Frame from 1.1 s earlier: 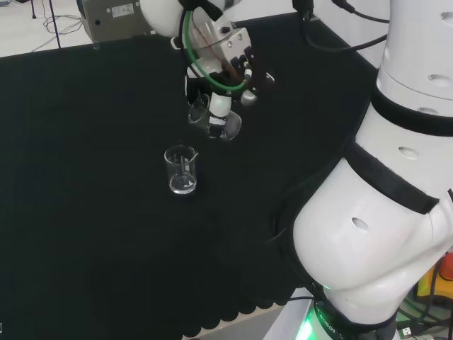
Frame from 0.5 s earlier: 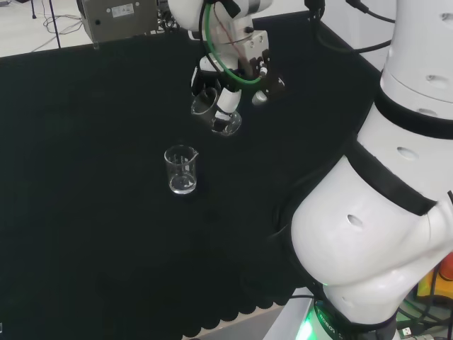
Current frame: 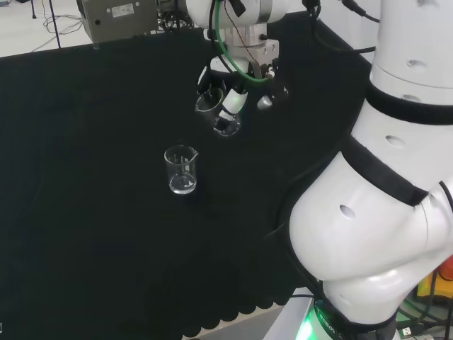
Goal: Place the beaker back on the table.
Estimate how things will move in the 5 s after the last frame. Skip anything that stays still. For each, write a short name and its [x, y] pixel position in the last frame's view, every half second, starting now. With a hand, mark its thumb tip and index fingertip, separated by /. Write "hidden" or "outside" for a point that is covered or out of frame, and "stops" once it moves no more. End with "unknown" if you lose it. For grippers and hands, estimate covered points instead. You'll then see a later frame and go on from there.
clear glass beaker: [219, 113] [218, 110] [214, 111] [210, 112] [210, 115] [211, 117] [211, 120] stops
five-fingered robot hand: [218, 127]/[202, 96] [215, 122]/[203, 93] [213, 123]/[201, 94] [210, 125]/[198, 96] [209, 127]/[200, 98] [209, 129]/[200, 101] [208, 132]/[200, 104] [209, 132]/[200, 104] [212, 132]/[203, 103] [210, 129]/[201, 99] [209, 127]/[199, 95]

